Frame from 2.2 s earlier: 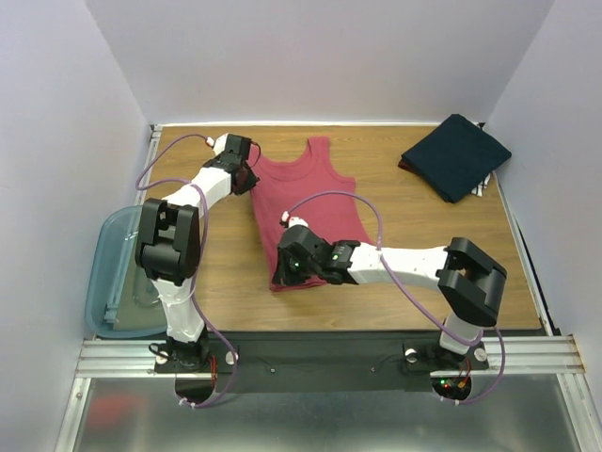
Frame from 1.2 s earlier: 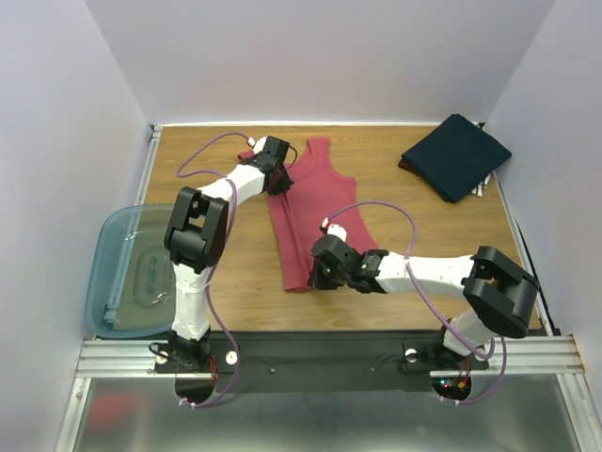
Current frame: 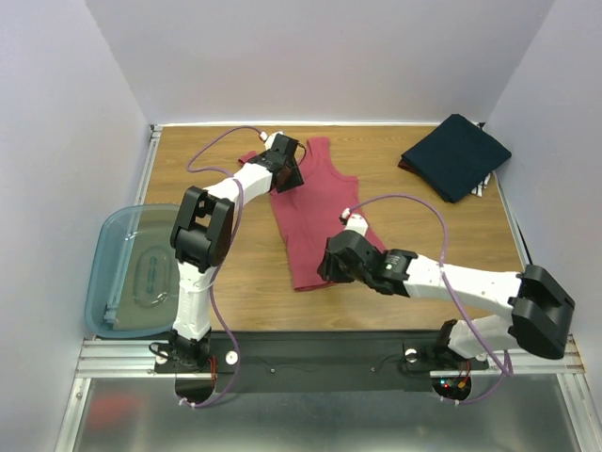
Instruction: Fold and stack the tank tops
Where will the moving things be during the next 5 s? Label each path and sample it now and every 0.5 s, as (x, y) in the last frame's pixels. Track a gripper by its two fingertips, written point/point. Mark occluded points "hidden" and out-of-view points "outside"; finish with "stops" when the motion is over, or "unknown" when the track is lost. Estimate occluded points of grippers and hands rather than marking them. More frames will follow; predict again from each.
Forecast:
robot's left gripper: (290, 186)/(300, 182) (284, 183)/(285, 183) (284, 189)/(285, 189) (286, 182)/(294, 180) (292, 169)/(301, 165) (328, 247)/(338, 246) (346, 274)/(356, 275) (355, 289)/(366, 291) (365, 291)/(377, 294) (363, 294)/(372, 297) (369, 305)/(370, 305)
robot's right gripper: (318, 269)/(328, 269) (305, 271)/(310, 269) (279, 290)/(284, 288) (257, 267)/(271, 263) (344, 190)/(356, 194) (358, 186)/(369, 191) (356, 193)/(365, 196) (360, 194)/(360, 194) (367, 198)/(367, 198) (369, 201)/(369, 201) (378, 205)/(378, 205)

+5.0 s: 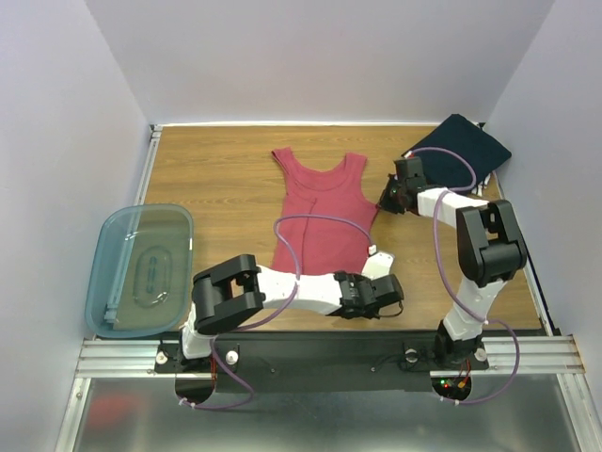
red tank top: (324, 232) (325, 233) (326, 234) (327, 234) (326, 234) (326, 234) (326, 234) (326, 227) (326, 211) (325, 198) (326, 202)
robot's left gripper: (370, 307)/(371, 307) (373, 313)/(373, 313) (346, 307)/(347, 307) (323, 306)/(324, 306) (314, 306)/(315, 306) (306, 299)/(320, 297) (300, 259)/(305, 259) (323, 272)/(323, 272) (330, 249)/(331, 249) (324, 240)/(324, 240) (326, 252)/(326, 252)
robot's right gripper: (380, 205)/(380, 205) (391, 204)/(391, 204) (373, 192)/(373, 192) (347, 192)/(347, 192) (338, 196)/(338, 196) (330, 182)/(344, 186) (340, 197)/(348, 198) (343, 193)/(349, 195) (334, 172)/(344, 174) (336, 154)/(357, 156) (346, 149)/(369, 153)

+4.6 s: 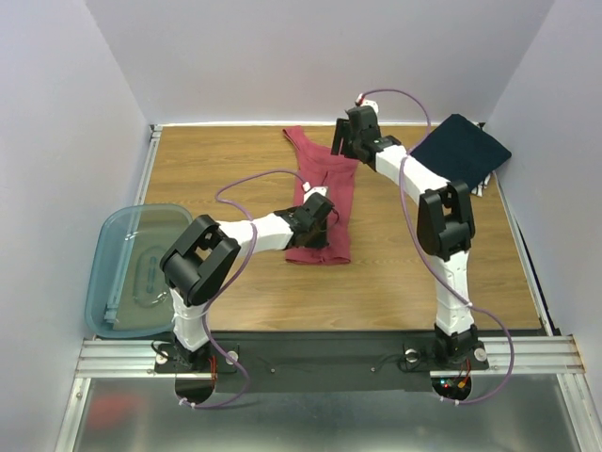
red tank top: (325, 195) (326, 204) (328, 213) (328, 215) (328, 215) (328, 215) (328, 215) (327, 232) (325, 248) (323, 244) (323, 232)
robot's left gripper: (324, 243)/(324, 243) (328, 255)/(328, 255) (324, 263)/(329, 263) (284, 288)/(302, 284) (289, 281)/(304, 276) (294, 282)/(302, 280) (298, 282)/(301, 281) (307, 299)/(307, 299) (305, 330)/(305, 330) (301, 309)/(301, 309) (298, 272)/(298, 272)
robot's right gripper: (336, 146)/(358, 150) (349, 161)/(372, 165) (368, 226)/(390, 231) (362, 272)/(382, 279) (356, 274)/(371, 281) (352, 279)/(363, 286) (356, 279)/(361, 282) (353, 293)/(353, 293) (359, 322)/(359, 322) (350, 299)/(350, 299) (348, 276)/(348, 276)

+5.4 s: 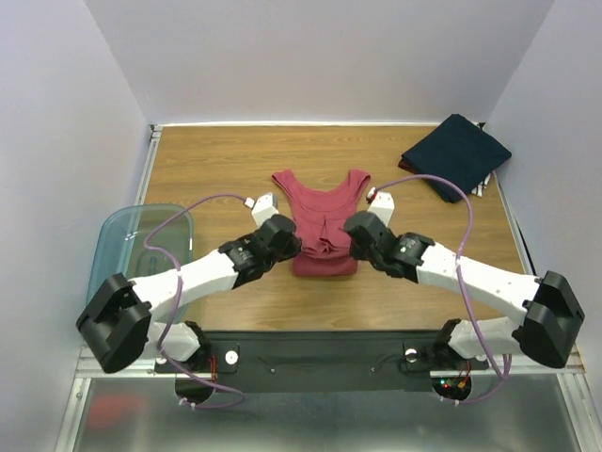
red tank top: (323, 223) (322, 219) (322, 219) (322, 219) (322, 219) (322, 219) (322, 219) (315, 225) (290, 252) (298, 256) (300, 257)
robot's left gripper: (296, 242)/(296, 242) (287, 217)/(295, 214) (287, 205)/(297, 201) (296, 215)/(296, 215) (300, 209)/(305, 207) (300, 206)/(300, 206) (303, 217)/(303, 217) (298, 222)/(299, 221) (289, 229)/(290, 229) (311, 222)/(314, 221) (362, 252)/(362, 252)
robot's right gripper: (355, 242)/(355, 242) (347, 211)/(361, 213) (342, 205)/(358, 207) (334, 228)/(339, 229) (325, 212)/(330, 213) (337, 203)/(342, 204) (341, 204)/(346, 205) (335, 228)/(340, 228) (297, 275)/(309, 274) (340, 263)/(355, 266) (374, 286)/(383, 289)

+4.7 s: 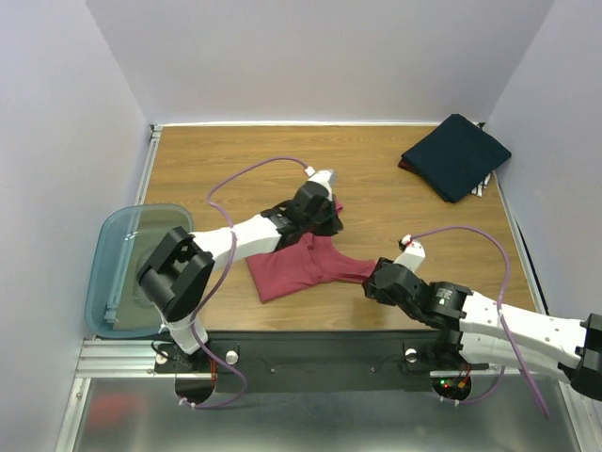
robot's left gripper: (341, 226)/(341, 226) (366, 254)/(366, 254) (367, 261)/(367, 261) (366, 263)/(366, 263) (366, 264)/(366, 264) (357, 249)/(361, 250) (341, 223)/(344, 223) (326, 235)/(328, 235) (324, 243)/(325, 243) (318, 252)/(319, 252) (306, 262)/(307, 262)
robot's right gripper: (363, 282)/(377, 285) (376, 285)/(386, 287) (369, 279)/(380, 281) (377, 274)/(378, 275) (369, 254)/(369, 255) (375, 247)/(375, 247) (370, 234)/(370, 234) (365, 224)/(365, 224) (363, 220)/(369, 222) (357, 248)/(367, 249) (352, 261)/(364, 263)

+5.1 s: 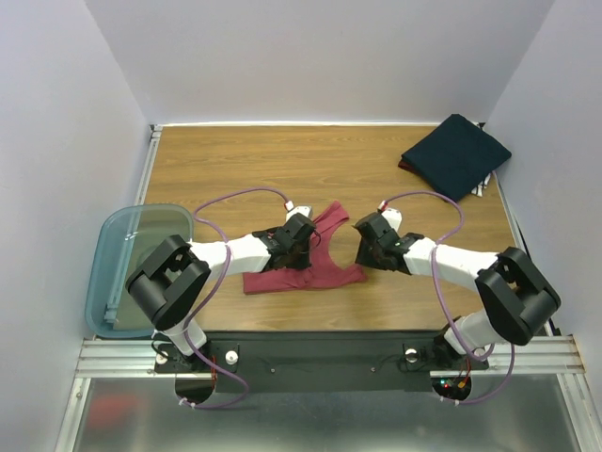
robot's left gripper: (306, 262)/(307, 262) (313, 251)/(314, 251) (316, 190)/(316, 190) (322, 201)/(323, 200) (334, 203)/(335, 203) (332, 205)/(333, 205) (332, 200)/(333, 200) (340, 210)/(340, 209) (346, 211)/(346, 211) (346, 212)/(346, 212) (346, 218)/(346, 218)
robot's right gripper: (359, 258)/(370, 261) (360, 243)/(372, 246) (337, 196)/(347, 200) (331, 205)/(342, 209) (339, 210)/(342, 211) (347, 208)/(347, 208) (352, 223)/(352, 223) (352, 223)/(352, 223) (345, 214)/(356, 218) (345, 212)/(358, 217) (351, 214)/(351, 214)

